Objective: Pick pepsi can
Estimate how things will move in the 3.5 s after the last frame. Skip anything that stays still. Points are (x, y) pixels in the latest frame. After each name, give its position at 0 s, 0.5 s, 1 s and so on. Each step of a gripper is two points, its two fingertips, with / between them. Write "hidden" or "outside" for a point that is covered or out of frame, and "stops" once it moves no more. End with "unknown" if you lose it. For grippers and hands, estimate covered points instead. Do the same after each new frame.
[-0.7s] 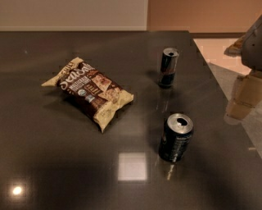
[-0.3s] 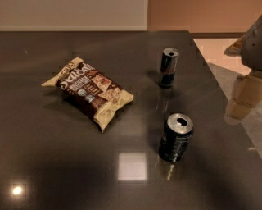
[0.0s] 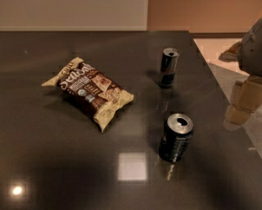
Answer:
dark blue Pepsi can: (176, 138) (176, 138) (176, 138) (176, 138) (176, 138) (176, 138) (175, 135) (175, 132)
robot gripper: (219, 58)/(230, 128) (204, 75)/(222, 146) (192, 85)/(213, 157) (181, 91)/(204, 164) (171, 98)/(196, 171) (168, 111)/(183, 157) (168, 113)/(177, 145) (168, 109)/(177, 140)

